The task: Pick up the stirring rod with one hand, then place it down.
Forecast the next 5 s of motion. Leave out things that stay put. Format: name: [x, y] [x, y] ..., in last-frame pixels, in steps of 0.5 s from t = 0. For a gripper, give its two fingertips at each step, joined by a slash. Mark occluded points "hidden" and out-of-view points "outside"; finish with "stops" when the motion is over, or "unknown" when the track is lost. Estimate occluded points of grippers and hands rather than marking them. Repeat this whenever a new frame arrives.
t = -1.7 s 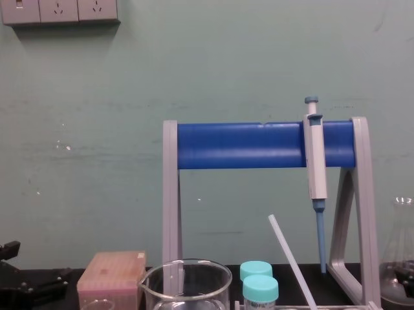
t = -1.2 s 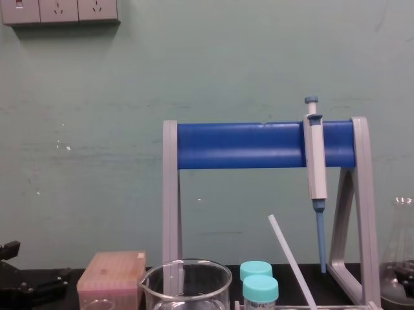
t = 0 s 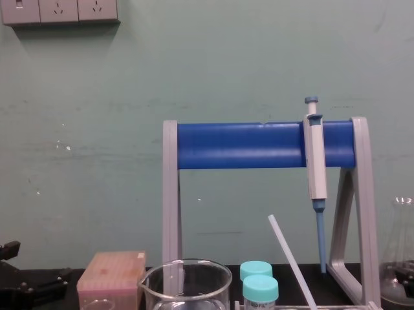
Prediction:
white stirring rod: [312, 304] [312, 304] [312, 304] [312, 304] [312, 304] [312, 304] [313, 304] [315, 304] [317, 304] [314, 280] [320, 228]
right gripper: [397, 274]/[413, 262] [377, 243]/[406, 233] [358, 212]/[398, 203] [287, 198]/[327, 185] [260, 239]/[300, 220] [254, 248]/[294, 228] [257, 248]/[291, 230] [264, 244]/[287, 232] [271, 241]/[282, 235] [275, 211]/[281, 208] [293, 154]/[298, 151]

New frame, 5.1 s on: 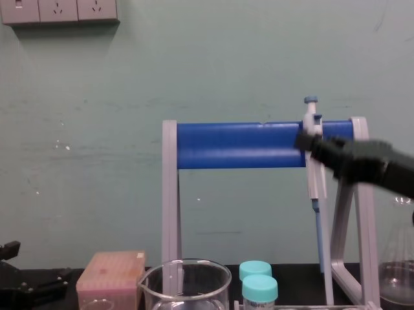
white stirring rod: [323, 216] [351, 85] [351, 85] [352, 86] [350, 90] [348, 96] [346, 102] [344, 106] [343, 109] [342, 112] [338, 128]
right gripper: [298, 141]/[304, 138] [338, 12]/[344, 10] [339, 11]/[345, 10] [338, 10]/[344, 9] [336, 13]/[342, 12] [333, 20]/[339, 18] [330, 26]/[336, 24] [327, 32]/[333, 30] [326, 35]/[332, 33] [325, 38]/[331, 36] [320, 55]/[326, 52]

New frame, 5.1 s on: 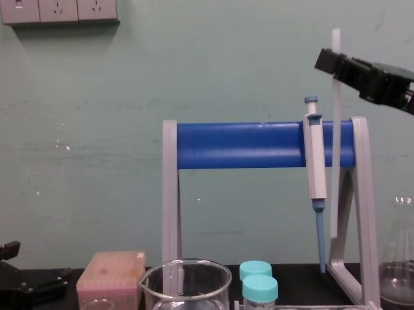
white stirring rod: [336, 133] [329, 181] [323, 228] [316, 257] [315, 283] [315, 293] [313, 299] [309, 304] stops
right gripper: [319, 59]/[325, 57] [309, 107]/[315, 104] [299, 152]/[305, 150] [291, 182]/[297, 179] [286, 211]/[292, 207] [285, 221]/[291, 217] [281, 225]/[292, 219] [288, 212]/[313, 204] [334, 212]/[367, 203] [387, 252]/[413, 243] [386, 251]/[413, 242]

